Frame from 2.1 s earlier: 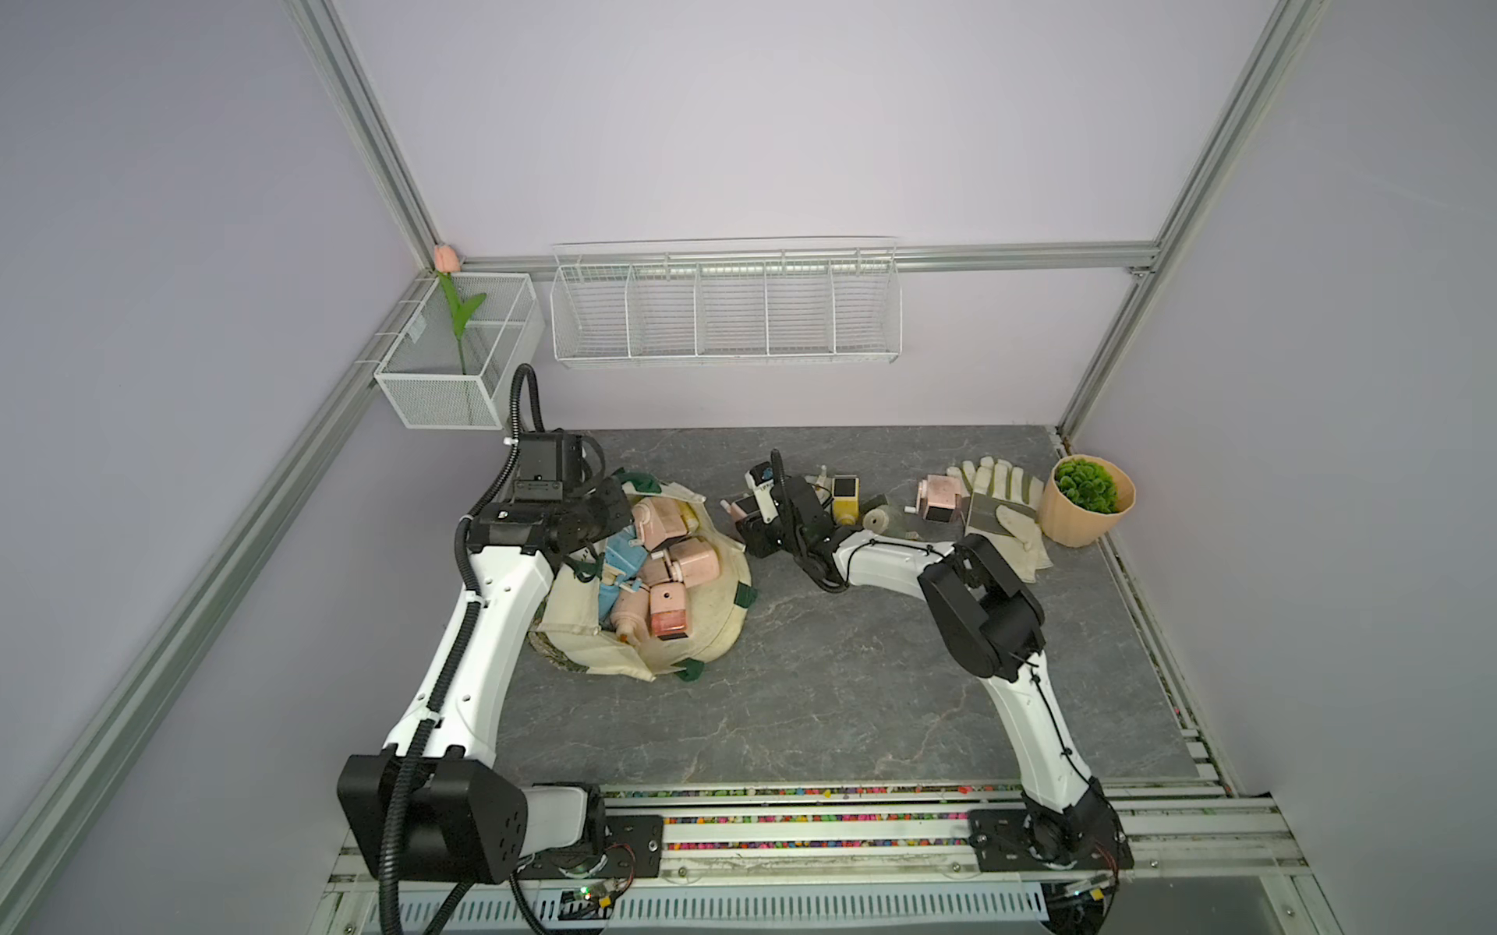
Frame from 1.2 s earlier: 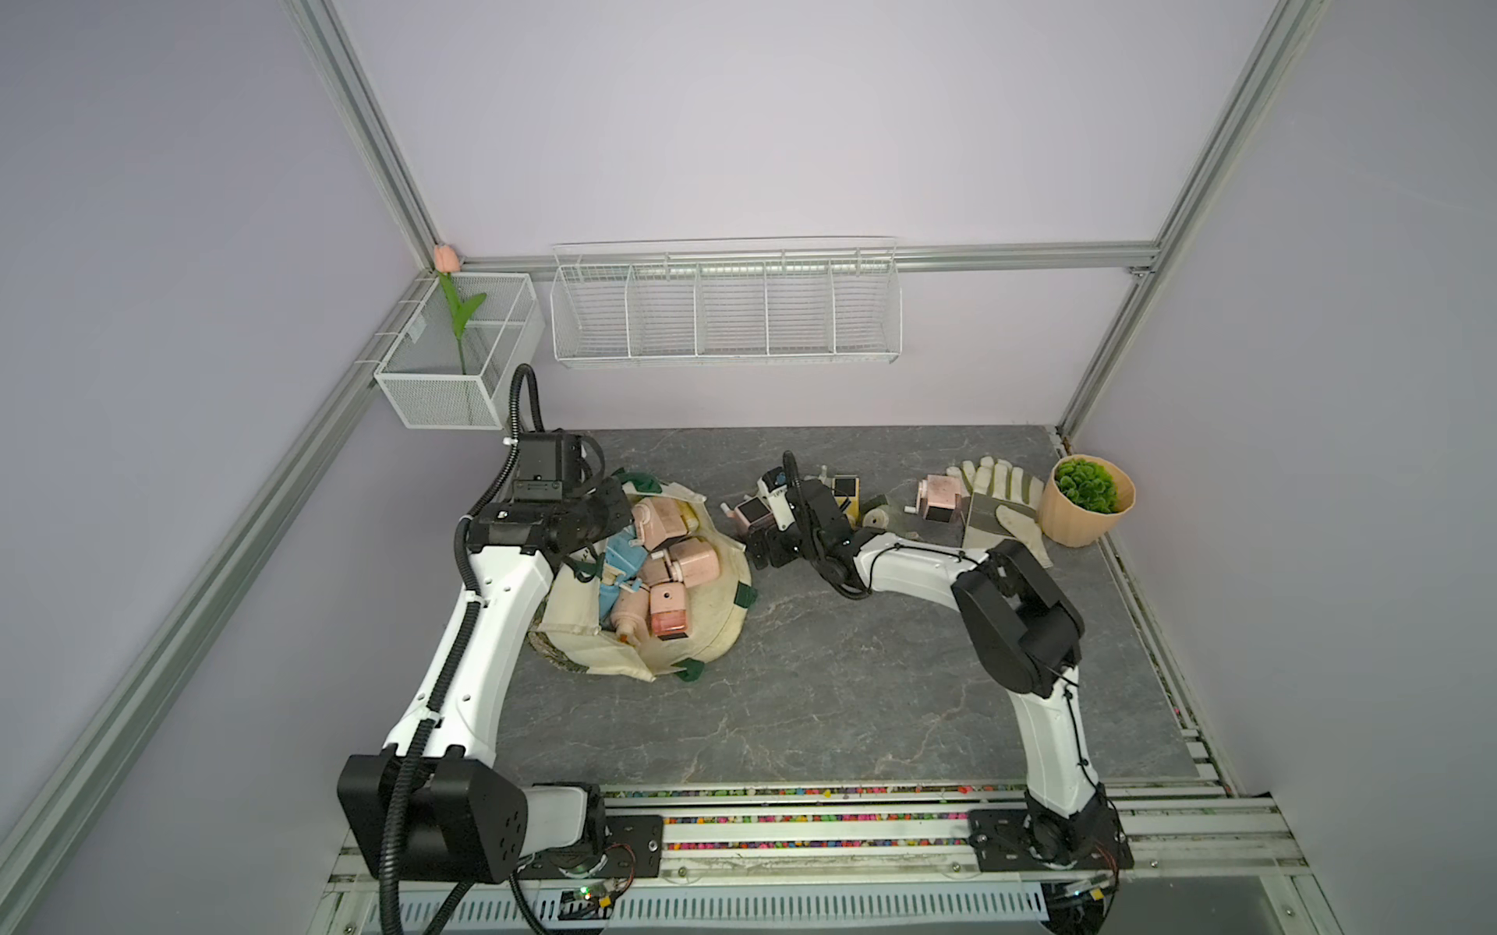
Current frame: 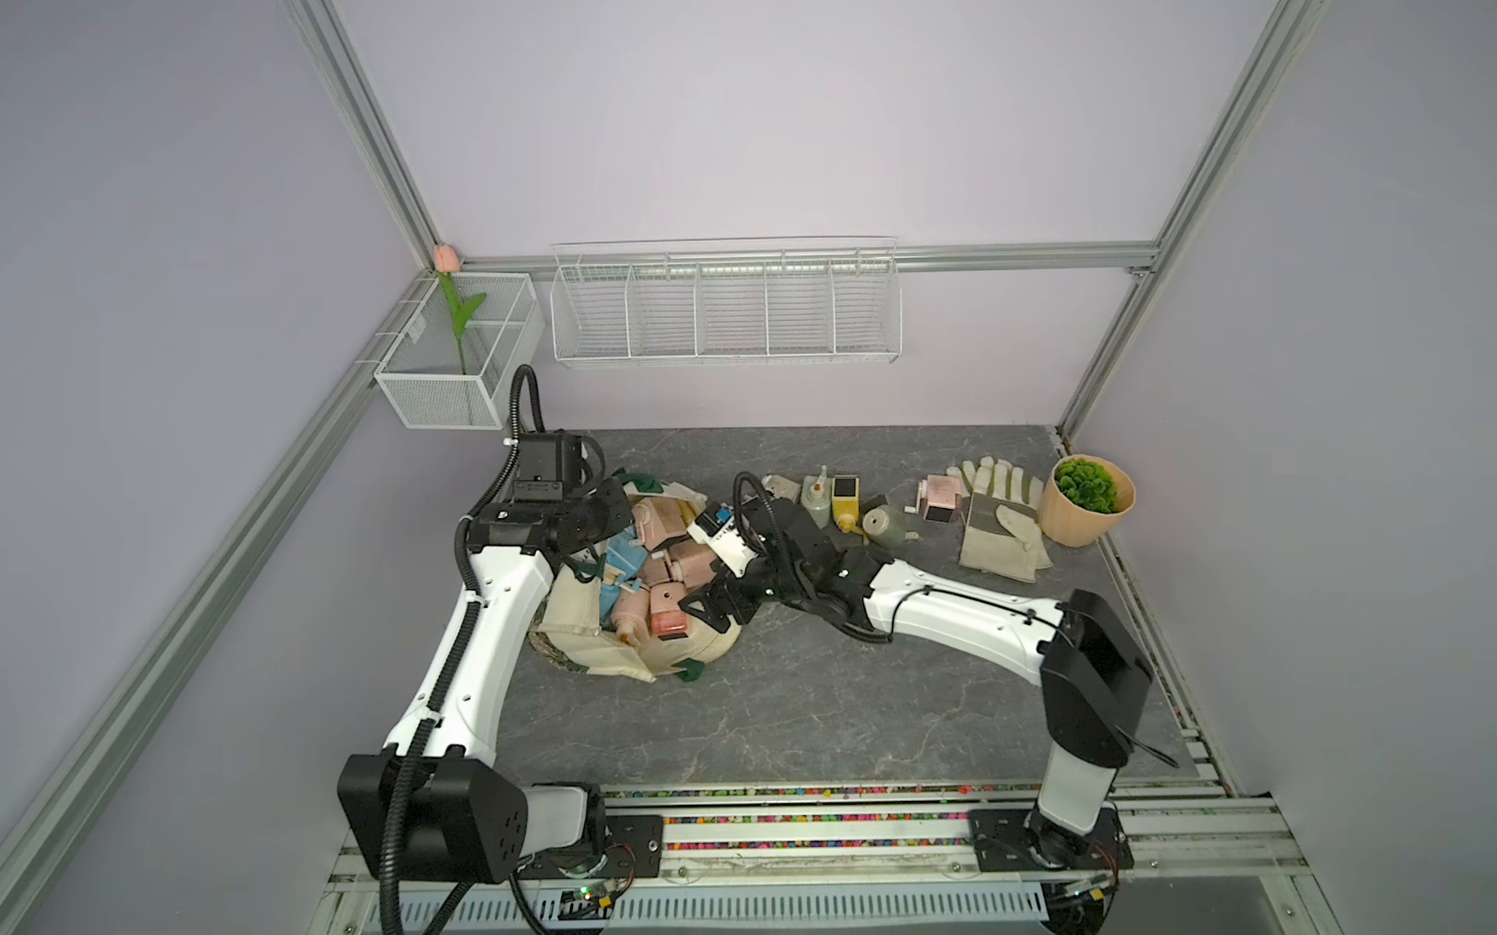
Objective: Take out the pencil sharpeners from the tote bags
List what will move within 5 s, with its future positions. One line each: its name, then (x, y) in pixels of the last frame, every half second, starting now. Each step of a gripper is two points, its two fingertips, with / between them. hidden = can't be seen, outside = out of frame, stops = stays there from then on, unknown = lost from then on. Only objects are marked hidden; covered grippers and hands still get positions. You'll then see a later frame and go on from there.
coral pink pencil sharpener: (669, 610) (669, 610) (669, 609) (675, 605) (692, 601) (758, 557) (777, 544) stops
robot's right gripper: (680, 606)/(710, 569) (651, 627)/(689, 595) (659, 623)/(695, 594) (673, 625)/(697, 601) (689, 627)/(710, 597) (750, 586)/(772, 559) (782, 558)/(807, 540) (779, 554)/(804, 540) (769, 550)/(800, 533) (771, 547)/(811, 524) (718, 596)/(747, 556)

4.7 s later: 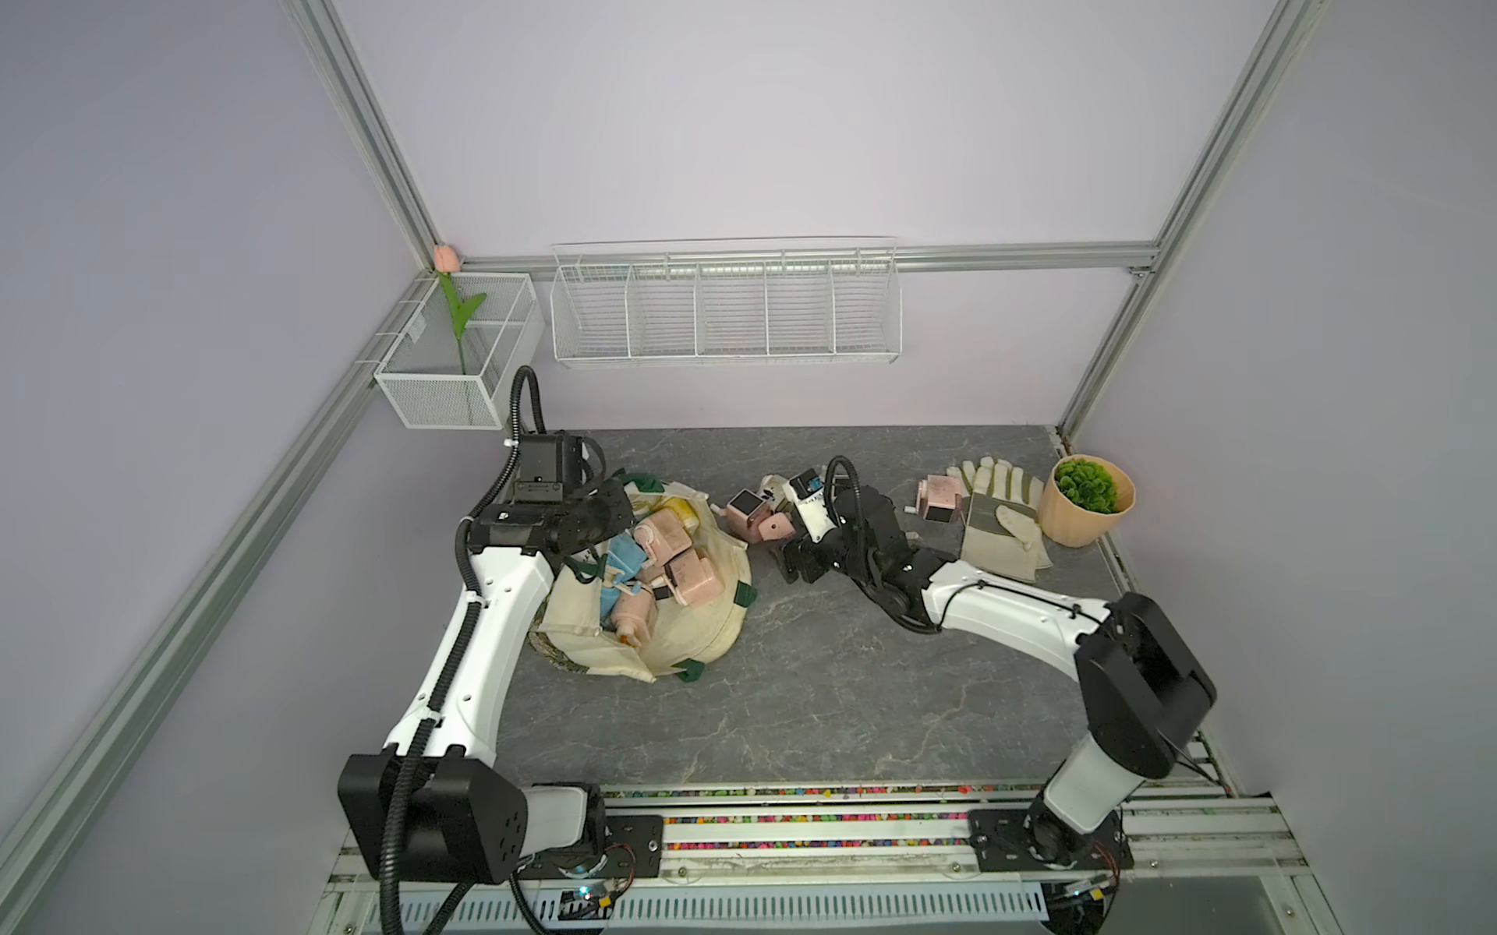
boxy pink pencil sharpener: (692, 577) (692, 577) (692, 577) (689, 577) (683, 576) (684, 575) (713, 566) (760, 549) (799, 542) (828, 543) (828, 545)
rounded pink pencil sharpener: (662, 535) (661, 534) (660, 533) (658, 532) (657, 531) (664, 537) (674, 546) (684, 553) stops
robot's right gripper: (762, 546)/(800, 518) (699, 609)/(728, 565) (679, 622)/(712, 579) (678, 605)/(713, 568) (666, 595)/(708, 560) (675, 602)/(709, 570) (683, 605)/(715, 567) (724, 597)/(758, 557) (805, 547)/(846, 524) (814, 557)/(853, 546) (808, 550)/(845, 543)

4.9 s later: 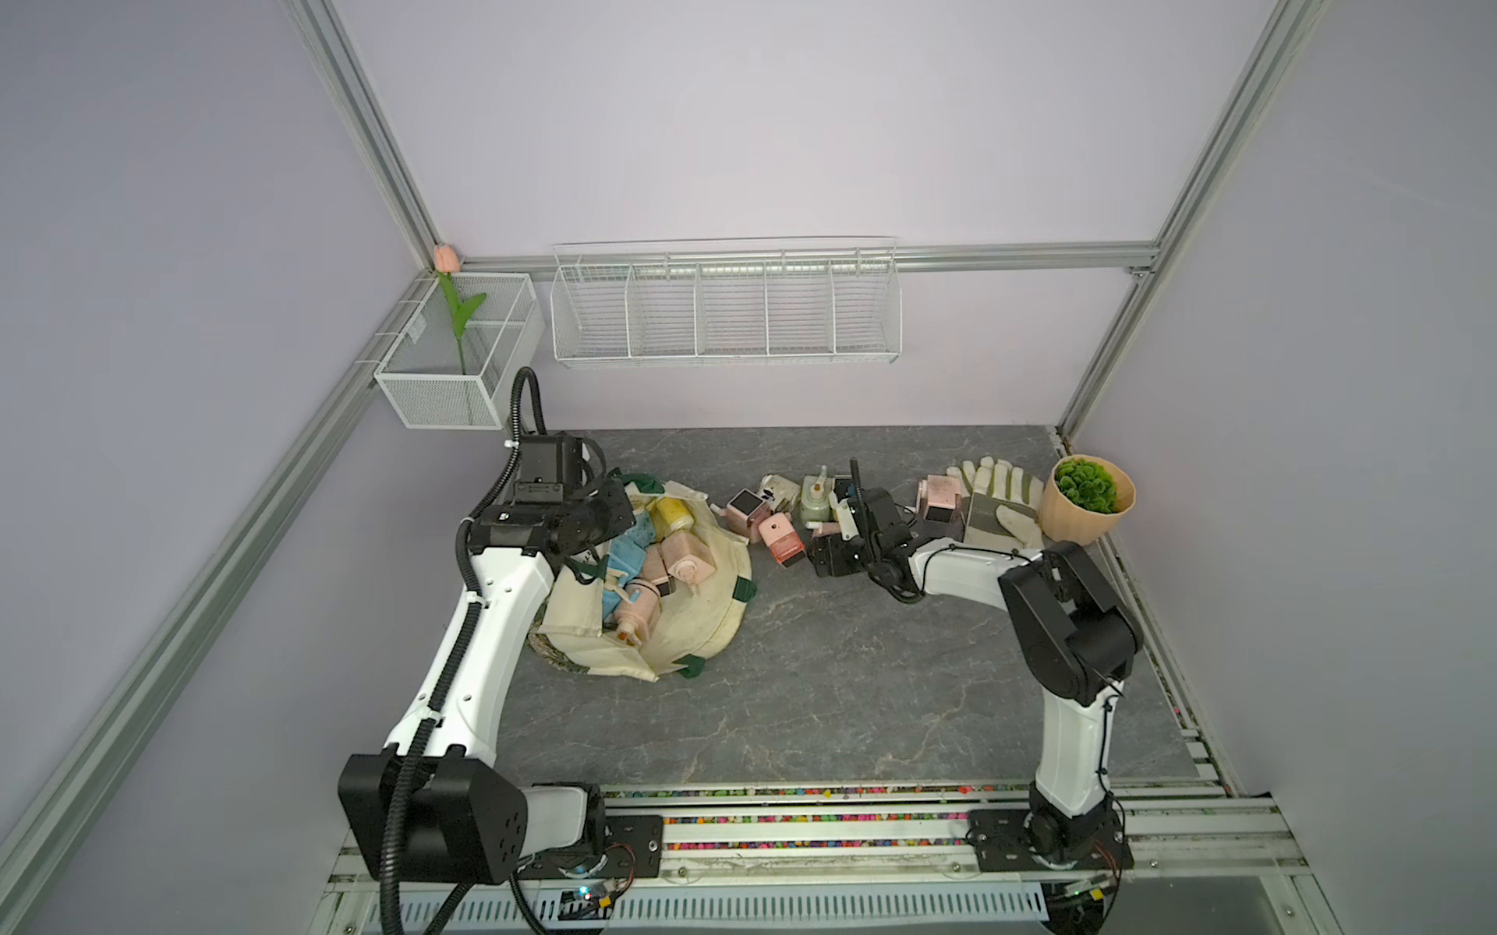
rounded pink pencil sharpener: (688, 556) (688, 556) (688, 556) (688, 556) (687, 556) (685, 556) (685, 554) hidden hidden (686, 561) (733, 546)
robot's right gripper: (809, 552)/(847, 545) (803, 545)/(843, 537) (799, 548)/(844, 538) (801, 538)/(848, 523) (721, 609)/(754, 563) (679, 613)/(712, 566) (662, 579)/(701, 540) (667, 560)/(700, 532) (675, 563)/(700, 540) (684, 580)/(707, 557) (706, 572)/(730, 545)

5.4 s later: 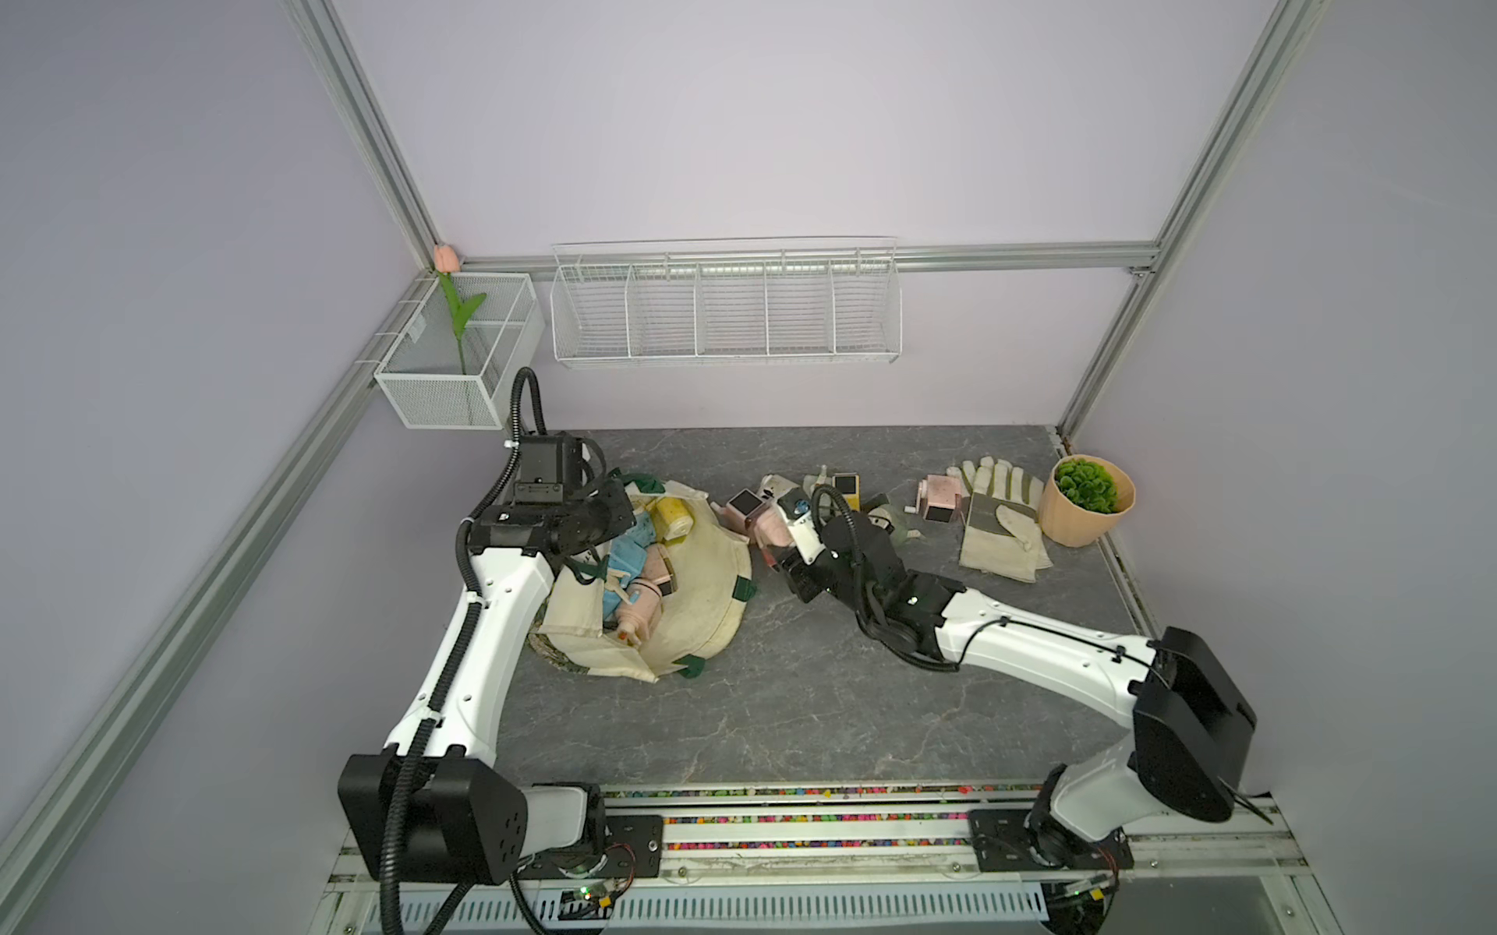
rounded pink pencil sharpener: (777, 528) (863, 519) (863, 542) (862, 541) (861, 540) hidden hidden hidden hidden (865, 547) (865, 547)
robot's right gripper: (770, 547)/(799, 525) (851, 531)/(882, 522) (855, 553)/(885, 546) (849, 552)/(878, 546) (841, 544)/(882, 538) (838, 529)/(886, 519) (801, 554)/(847, 533) (793, 569)/(836, 543) (773, 597)/(811, 565) (743, 611)/(775, 576) (649, 648)/(679, 600)

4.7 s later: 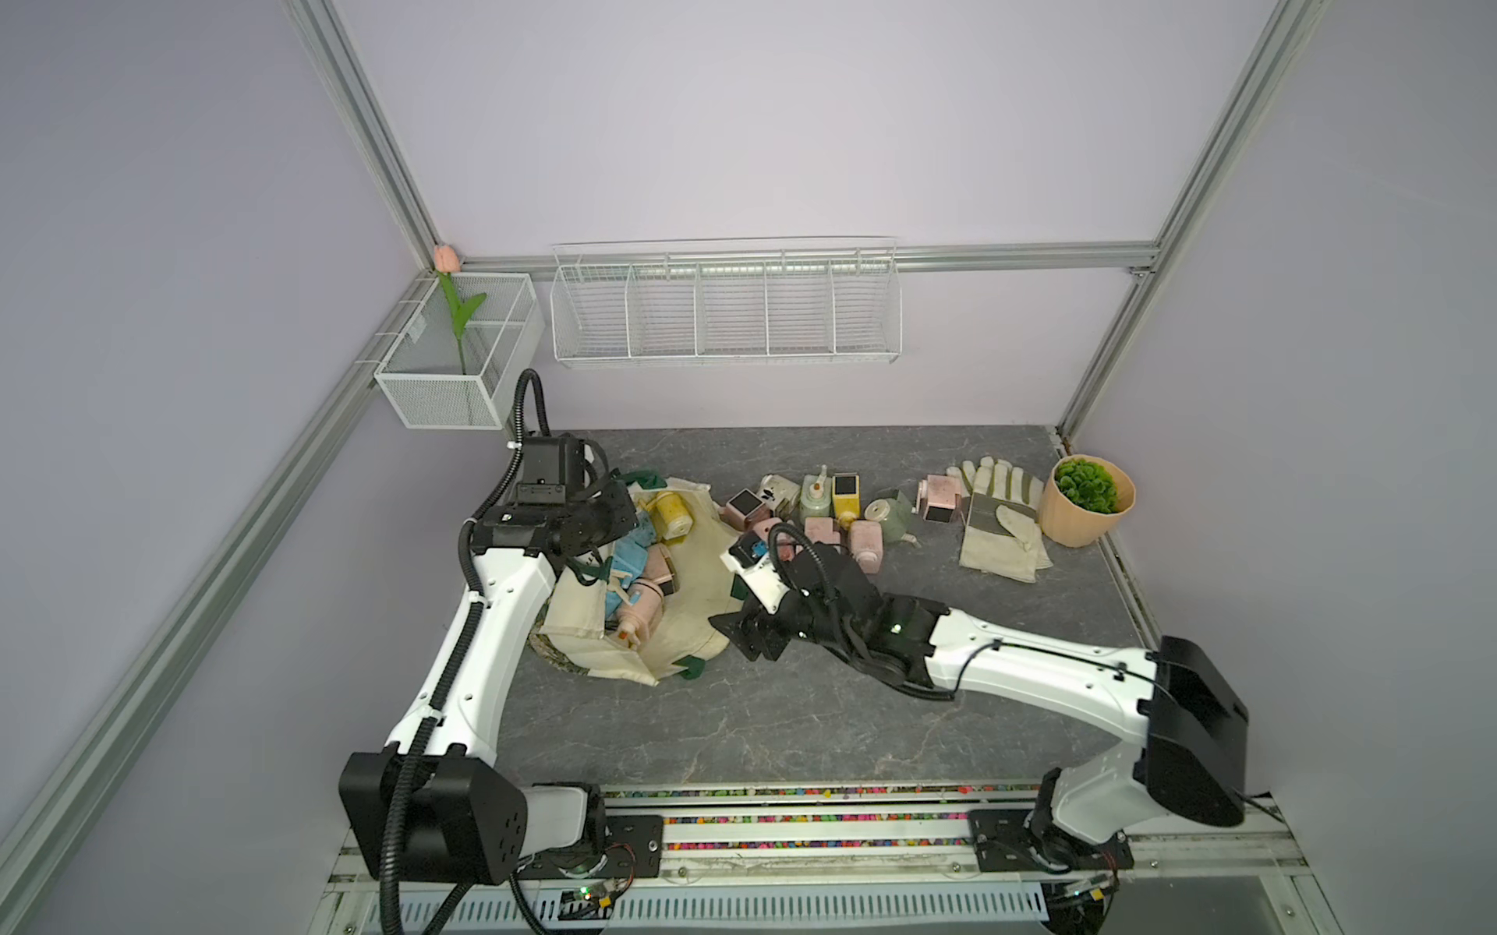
peach pink pencil sharpener with crank: (641, 615) (643, 619) (643, 610) (647, 609) (652, 608) (662, 605) (700, 593) (738, 580) (803, 571) (875, 565) (901, 562)
robot's right gripper: (710, 622)/(739, 585) (643, 656)/(674, 604) (637, 626)/(666, 581) (625, 621)/(652, 579) (634, 616)/(654, 586) (653, 623)/(673, 592) (675, 614)/(695, 584) (707, 601)/(731, 570) (806, 561)/(837, 540) (860, 551)/(895, 539) (887, 543)/(923, 535)

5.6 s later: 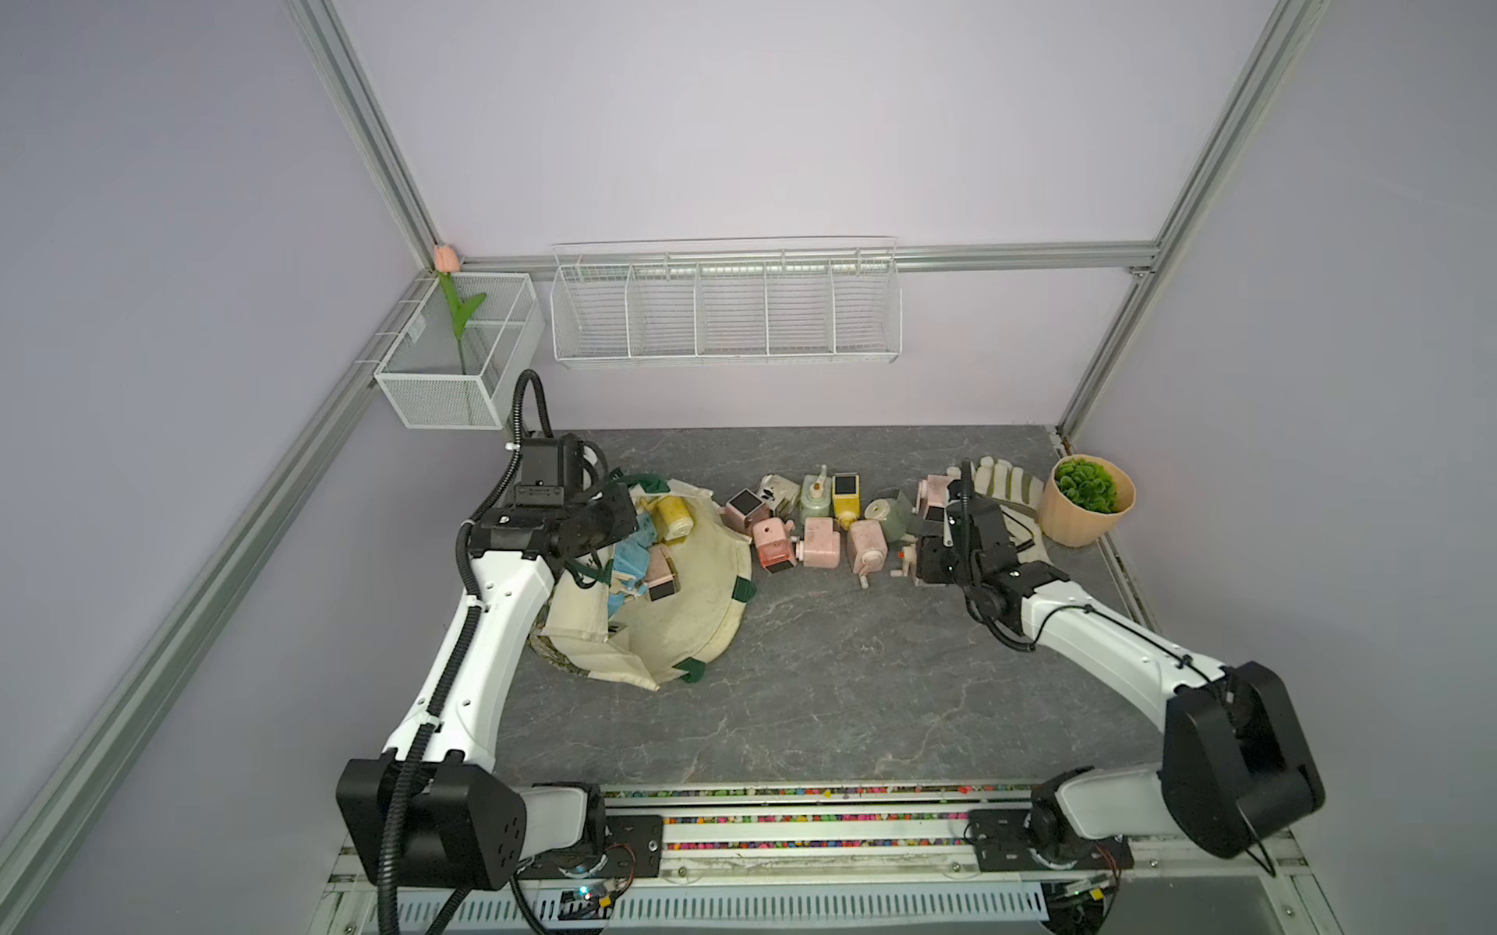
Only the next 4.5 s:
robot's right gripper: (919, 545)/(956, 546) (917, 544)/(953, 546) (905, 541)/(960, 544) (887, 532)/(943, 525) (783, 593)/(819, 558) (678, 641)/(714, 588) (639, 615)/(679, 581) (613, 584)/(658, 558) (601, 559)/(650, 539) (605, 576)/(652, 553)

